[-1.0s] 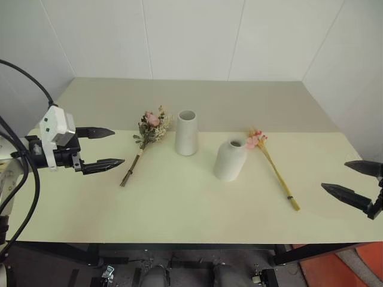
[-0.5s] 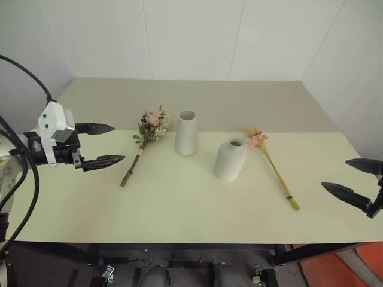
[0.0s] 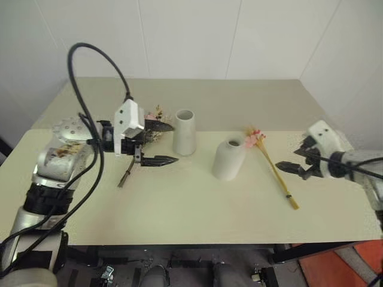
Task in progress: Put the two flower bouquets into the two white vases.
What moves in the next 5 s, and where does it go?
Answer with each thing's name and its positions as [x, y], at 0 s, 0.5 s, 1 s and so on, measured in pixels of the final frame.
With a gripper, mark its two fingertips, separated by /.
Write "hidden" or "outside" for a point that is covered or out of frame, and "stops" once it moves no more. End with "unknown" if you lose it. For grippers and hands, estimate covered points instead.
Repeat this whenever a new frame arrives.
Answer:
wheat bouquet with pink flowers: [271, 163] [268, 161] [280, 133] [324, 28] [304, 34] [284, 40] [265, 57] [254, 72] [237, 99] [240, 100] [242, 100]
rose bouquet with greenery: [144, 139] [141, 139] [141, 139] [141, 139] [141, 139] [141, 139] [141, 139] [141, 139] [142, 139] [145, 138] [143, 125]
left gripper: [175, 129]/[179, 159] [186, 137]/[188, 167] [177, 141]/[180, 169] [161, 139]/[166, 166] [157, 139]/[162, 166] [153, 140]/[158, 167] [150, 141]/[156, 168] [148, 142]/[154, 169] [137, 143]/[146, 168] [129, 143]/[144, 159] [135, 134]/[149, 144]
right gripper: [293, 152]/[275, 164] [273, 145]/[263, 166] [282, 122]/[278, 137] [322, 36]/[316, 34] [300, 44]/[295, 42] [279, 51]/[273, 50] [258, 73]/[253, 71] [251, 92]/[241, 93] [254, 114]/[231, 126] [259, 139]/[241, 164] [260, 139]/[243, 167]

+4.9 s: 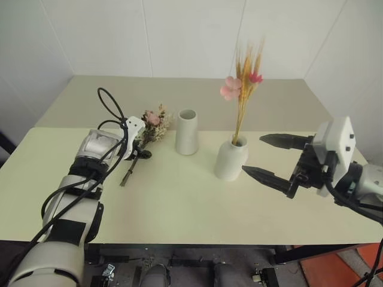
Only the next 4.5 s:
rose bouquet with greenery: [146, 138] [133, 74] [131, 32] [150, 25] [169, 38] [183, 48] [195, 65] [202, 77] [207, 83] [208, 84]
left gripper: [136, 143]/[151, 155] [131, 97]/[142, 100] [139, 50]/[145, 48] [161, 38]/[166, 34] [175, 54]/[183, 52] [181, 67]/[195, 66] [187, 83]/[207, 86] [160, 102]/[174, 110] [122, 116]/[134, 134] [103, 120]/[114, 143]
right gripper: [259, 138]/[242, 167] [265, 141]/[246, 168] [269, 146]/[247, 169] [273, 148]/[248, 170] [277, 149]/[250, 170] [281, 147]/[253, 169] [285, 146]/[256, 167] [292, 141]/[263, 163] [326, 137]/[298, 162] [352, 135]/[326, 161]

